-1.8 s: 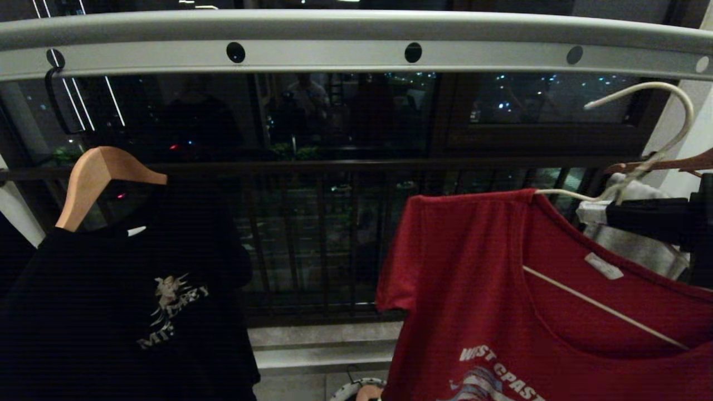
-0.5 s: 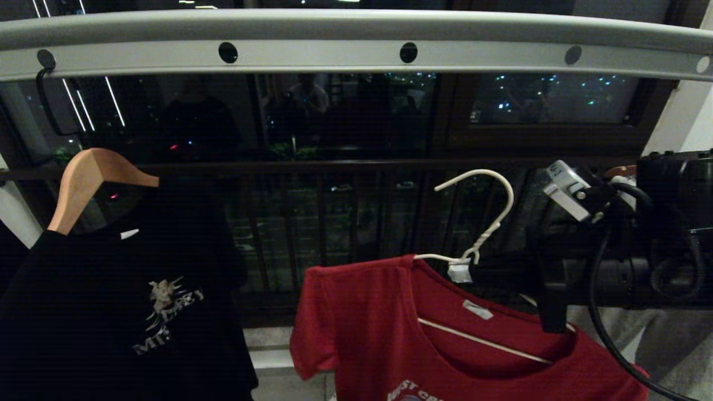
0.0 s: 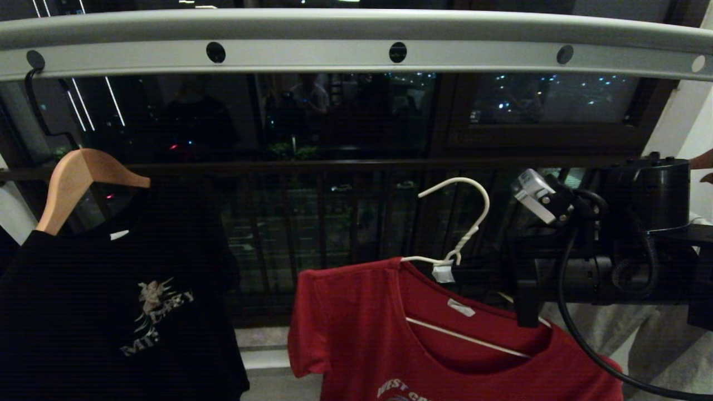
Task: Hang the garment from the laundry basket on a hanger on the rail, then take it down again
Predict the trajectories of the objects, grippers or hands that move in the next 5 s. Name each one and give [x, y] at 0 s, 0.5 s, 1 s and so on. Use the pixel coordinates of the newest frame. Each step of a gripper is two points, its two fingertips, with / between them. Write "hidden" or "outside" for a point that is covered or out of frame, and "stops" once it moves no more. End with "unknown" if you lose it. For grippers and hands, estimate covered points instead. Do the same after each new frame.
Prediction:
red printed T-shirt: [451, 345] [451, 345] [453, 341] [452, 335] [451, 332] [451, 332] [446, 335] [440, 337] [433, 333] [428, 326] [417, 326]
white wire hanger: [457, 290] [457, 290] [459, 282] [460, 272] [460, 267] [460, 267] [454, 272] [448, 277] [436, 272] [422, 261] [403, 262]
robot's left gripper: outside outside outside [118, 306]/[119, 307] [226, 251]/[227, 252] [257, 287]/[257, 287] [265, 282]/[273, 298] [271, 281]/[280, 308] [266, 253]/[284, 282] [294, 256]/[342, 289] [295, 233]/[355, 257]
robot's right gripper: [446, 272]/[446, 270] [445, 273]/[446, 271] [448, 266]/[449, 263] [451, 251]/[451, 250] [451, 248]/[452, 246] [451, 249]/[451, 247] [449, 252]/[449, 251] [439, 262]/[440, 260] [426, 253]/[427, 252] [409, 238]/[410, 237] [390, 236]/[391, 235]

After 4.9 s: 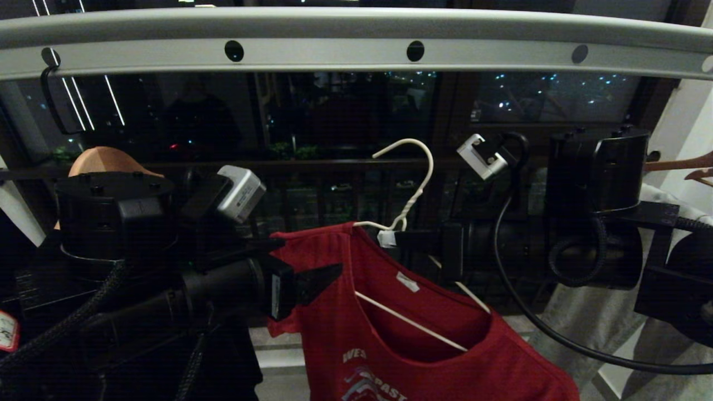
red printed T-shirt: [418, 326] [408, 321] [408, 321] [408, 321] [406, 321] [406, 321] [402, 319] [381, 309] [375, 308] stops
white wire hanger: [404, 263] [394, 256] [392, 254] [391, 254] [391, 254] [392, 252] [394, 251] [391, 253] [389, 254] stops
robot's left gripper: [295, 238]/[353, 263] [294, 236]/[357, 260] [293, 219]/[357, 240] [290, 223]/[353, 244] [295, 222]/[341, 237] [316, 231]/[319, 232] [305, 215]/[307, 216] [258, 185]/[260, 185] [241, 189]/[244, 190] [238, 194]/[240, 195] [246, 197]/[248, 198]
robot's right gripper: [392, 238]/[393, 238] [383, 229]/[385, 229] [380, 229]/[382, 229] [380, 229]/[382, 229] [380, 228]/[382, 228] [381, 226]/[383, 226] [383, 224]/[385, 224] [383, 224]/[385, 224] [382, 226]/[384, 225] [383, 216]/[385, 216] [384, 217]/[386, 217]

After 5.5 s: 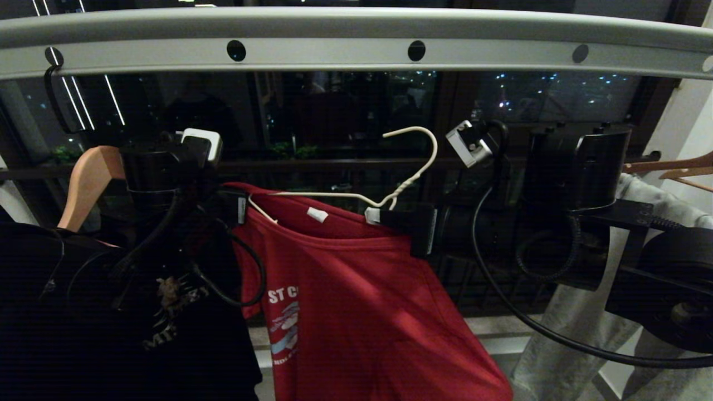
red printed T-shirt: [362, 304] [360, 306] [352, 306] [340, 305] [343, 310] [362, 342] [336, 360] [323, 356] [331, 350] stops
white wire hanger: [379, 253] [377, 254] [370, 254] [361, 253] [361, 256] [361, 258] [364, 260] [375, 251] [390, 236] [394, 234] [397, 231]
robot's left gripper: [231, 184]/[233, 185] [226, 196]/[228, 196] [224, 183]/[226, 183] [222, 189]/[224, 189] [232, 203]/[233, 203] [282, 245]/[283, 245] [311, 278]/[313, 279] [313, 277]/[314, 278] [318, 269]/[320, 270] [327, 268]/[328, 269] [333, 279]/[334, 280]
robot's right gripper: [383, 217]/[386, 217] [383, 218]/[385, 218] [383, 218]/[385, 218] [384, 217]/[385, 217] [384, 218]/[385, 218] [382, 219]/[383, 218] [380, 218]/[382, 218] [395, 201]/[396, 201] [406, 193]/[407, 193] [411, 194]/[412, 194] [414, 186]/[416, 186]

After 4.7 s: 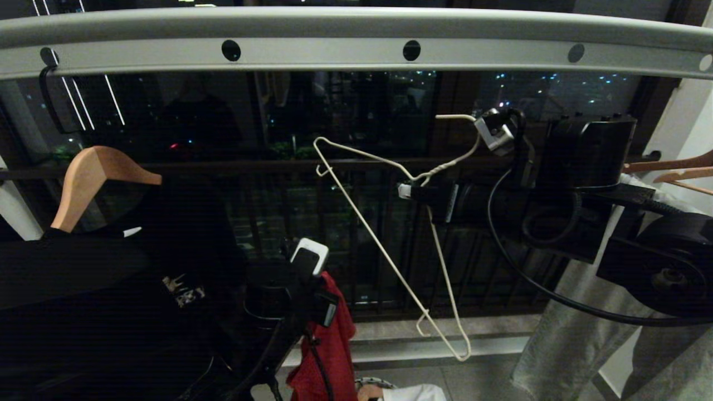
red printed T-shirt: [323, 351] [334, 356] [340, 359] [337, 362] [339, 368] [346, 374] [349, 376] [354, 376] [350, 382] [345, 381] [343, 381]
white wire hanger: [397, 233] [398, 230] [399, 228] [403, 225] [409, 219] [413, 214] [414, 214] stops
robot's left gripper: [331, 270]/[333, 271] [336, 285]/[338, 285] [341, 285]/[342, 286] [344, 291]/[345, 292] [350, 302]/[352, 302] [354, 313]/[356, 314] [356, 317]/[358, 318] [345, 312]/[369, 326] [330, 323]/[361, 346] [322, 321]/[355, 347] [321, 317]/[355, 345]
robot's right gripper: [413, 191]/[414, 192] [414, 188]/[416, 188] [414, 190]/[416, 190] [416, 188]/[417, 188] [424, 178]/[426, 179] [426, 175]/[428, 175] stops

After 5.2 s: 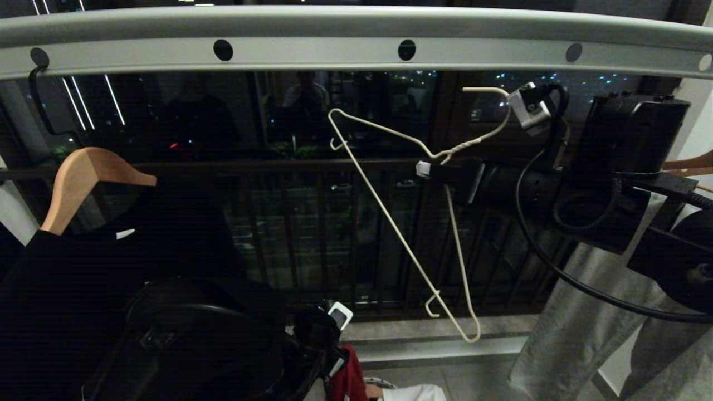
red printed T-shirt: [343, 381] [341, 381] [339, 386] [339, 397] stops
white wire hanger: [419, 209] [421, 209] [423, 207] [425, 207] [424, 208] [417, 217] [414, 227] [436, 235] [466, 223] [494, 194] [521, 165]
robot's left gripper: [323, 317]/[357, 344] [319, 321]/[353, 348] [320, 314]/[354, 342] [318, 315]/[354, 341] [305, 321]/[333, 343] [299, 329]/[300, 330] [286, 317]/[288, 318] [278, 290]/[280, 291] [263, 269]/[265, 271] [239, 243]/[242, 245] [227, 234]/[229, 235]
robot's right gripper: [430, 170]/[432, 171] [432, 170]/[433, 170] [436, 167]/[437, 167] [436, 168]/[437, 168] [435, 169]/[437, 169] [429, 179]/[431, 179] [426, 186]/[427, 186] [442, 199]/[444, 199] [486, 174]/[488, 174] [514, 151]/[516, 151] [534, 134]/[536, 135]

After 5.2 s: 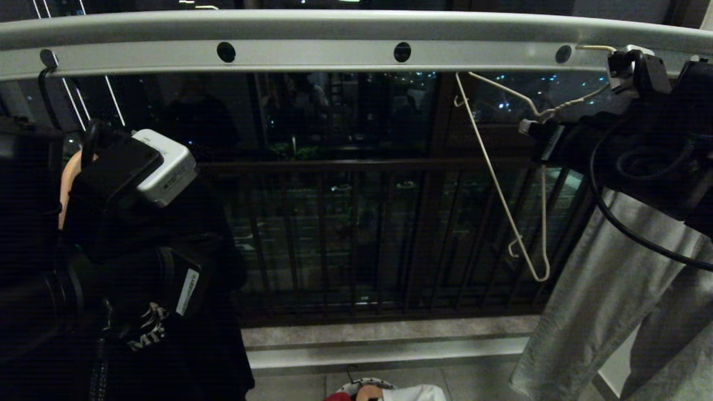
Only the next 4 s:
white wire hanger: [533, 154] [530, 157] [526, 154] [518, 162] [511, 168] [510, 167] [528, 174] [550, 183] [589, 195]
robot's left gripper: [226, 233]/[228, 235] [224, 233]/[226, 235] [224, 234]/[227, 235] [224, 233]/[226, 235] [223, 233]/[226, 234] [224, 234]/[227, 235] [224, 234]/[226, 235] [221, 233]/[223, 234] [206, 235]/[208, 237]
robot's right gripper: [532, 129]/[534, 130] [525, 134]/[527, 134] [523, 130]/[525, 130] [518, 138]/[520, 138] [512, 152]/[514, 152] [498, 159]/[527, 157] [500, 160]/[545, 156] [539, 156]/[596, 150] [651, 157]/[696, 152]

